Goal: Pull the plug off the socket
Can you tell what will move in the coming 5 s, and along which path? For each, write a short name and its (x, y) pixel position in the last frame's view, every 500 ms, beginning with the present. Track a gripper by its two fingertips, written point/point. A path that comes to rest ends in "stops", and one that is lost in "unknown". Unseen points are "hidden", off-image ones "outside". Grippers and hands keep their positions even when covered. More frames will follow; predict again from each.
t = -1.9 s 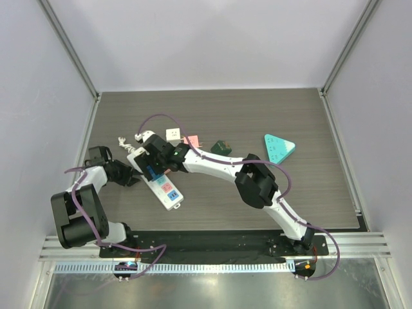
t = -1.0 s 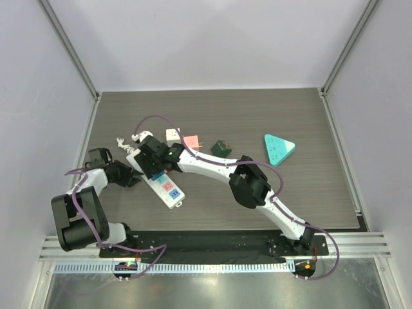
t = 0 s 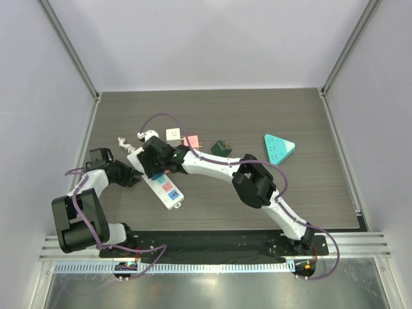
blue cube adapter: (155, 172) (156, 173) (157, 173) hidden (156, 175) hidden (161, 166) (217, 161) (225, 171) (228, 167) (235, 161)
white charger plug: (135, 155) (136, 156) (137, 157) hidden (136, 161) hidden (136, 164) stops
robot's left gripper: (140, 179)/(142, 174) (141, 179)/(143, 175) (143, 182)/(144, 177) (143, 183)/(145, 179) (142, 184)/(144, 179) (141, 187)/(143, 182) (140, 186)/(142, 182) (136, 181)/(139, 175) (128, 181)/(131, 174) (128, 178)/(130, 171) (125, 178)/(127, 172)
robot's right gripper: (146, 174)/(159, 166) (147, 174)/(160, 166) (148, 177)/(161, 168) (148, 179)/(159, 169) (147, 178)/(160, 169) (143, 182)/(154, 170) (142, 170)/(155, 162) (214, 152)/(227, 151) (218, 169)/(229, 170) (219, 160)/(236, 159) (172, 151)/(191, 140)

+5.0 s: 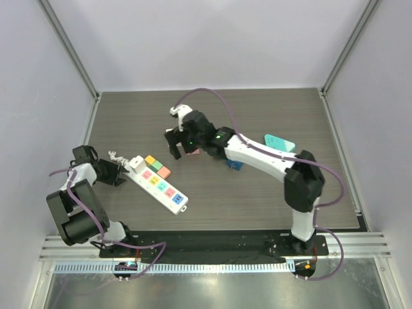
white charger plug: (136, 164) (136, 164) (136, 164) (136, 164) hidden hidden hidden hidden (220, 169) stops
robot's left gripper: (125, 178)/(127, 172) (124, 178)/(127, 171) (126, 178)/(128, 171) (126, 177)/(128, 171) (127, 175)/(129, 169) (128, 174)/(130, 167) (128, 173)/(131, 167) (128, 179)/(134, 166) (133, 167)/(142, 155) (137, 175)/(149, 164) (132, 183)/(147, 171)
robot's right gripper: (172, 151)/(190, 140) (135, 172)/(149, 157) (134, 171)/(146, 157) (133, 171)/(143, 160) (131, 169)/(140, 159) (129, 164)/(140, 156) (128, 163)/(138, 154) (135, 151)/(147, 143) (209, 165)/(222, 160) (217, 173)/(229, 167) (208, 168)/(227, 159)

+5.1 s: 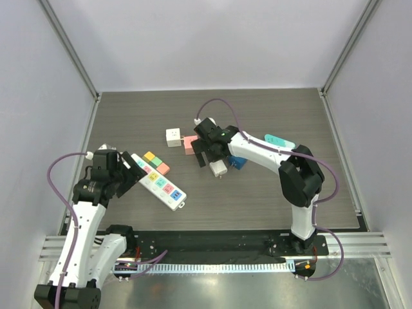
small light green plug: (156, 162) (156, 162) (156, 162) (160, 161) (167, 163) (167, 164) (167, 164) (168, 163) stops
small yellow plug: (149, 156) (149, 156) (149, 156) (155, 154) (166, 154) stops
robot's left gripper: (131, 185)/(145, 173) (133, 191)/(138, 185) (133, 193)/(138, 186) (129, 184)/(136, 177) (121, 167)/(134, 155) (136, 176)/(157, 167) (144, 188)/(166, 182) (141, 189)/(162, 184) (144, 191)/(165, 186) (146, 191)/(164, 187) (150, 191)/(167, 186)
robot's right gripper: (203, 164)/(223, 156) (177, 172)/(179, 171) (172, 175)/(173, 174) (171, 182)/(172, 181) (168, 186)/(171, 184) (190, 160)/(194, 159) (187, 165)/(191, 163) (186, 164)/(190, 163) (185, 166)/(190, 164) (174, 175)/(185, 170) (171, 175)/(182, 173)

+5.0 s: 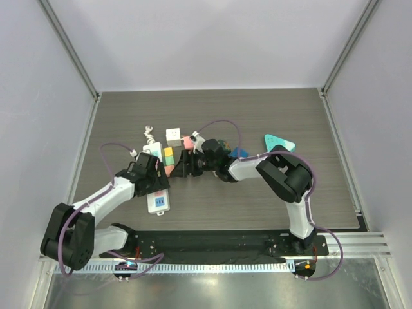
small salmon plug: (169, 171) (170, 168) (178, 166) (189, 163) (196, 162) (198, 165) stops
dark green cube adapter: (221, 148) (221, 148) hidden hidden hidden hidden (230, 145) stops
robot's right gripper: (171, 174)/(181, 173) (168, 172)/(174, 173) (172, 169)/(175, 170) (188, 167)/(192, 168) (195, 165)/(203, 166) (191, 162)/(205, 160) (172, 154)/(186, 151) (164, 161)/(179, 159) (162, 161)/(172, 160) (162, 161)/(168, 161) (168, 159)/(172, 160)

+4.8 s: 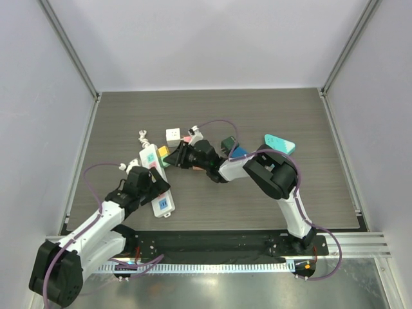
small light green plug: (166, 161) (176, 159) (186, 162) (204, 175) (210, 180) stops
robot's right gripper: (166, 159)/(170, 160) (177, 158)/(180, 159) (185, 158)/(189, 158) (204, 177)/(209, 177) (206, 178)/(217, 177) (190, 156)/(209, 154) (161, 136)/(180, 131) (154, 153)/(171, 146) (148, 154)/(163, 149) (149, 157)/(160, 154) (158, 154)/(162, 155)

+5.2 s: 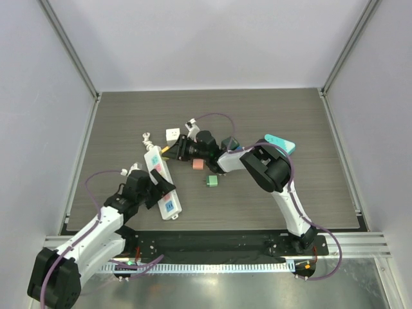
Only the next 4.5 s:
white power strip: (163, 182) (159, 182) (150, 172) (147, 157) (145, 153) stops
small yellow plug: (166, 153) (178, 146) (187, 137) (190, 138) (189, 154) (190, 175) (193, 178) stops
robot's left gripper: (160, 198)/(172, 187) (163, 196)/(175, 185) (145, 193)/(160, 181) (141, 161)/(158, 158) (132, 152)/(155, 147) (159, 186)/(178, 182) (170, 193)/(185, 190) (174, 193)/(186, 190) stops
robot's right gripper: (164, 154)/(168, 154) (174, 150)/(177, 151) (188, 134)/(193, 134) (185, 140)/(189, 138) (187, 170)/(191, 169) (186, 179)/(191, 179) (183, 177)/(200, 176) (215, 172)/(233, 173) (246, 184)/(257, 191) (244, 184)/(254, 192)

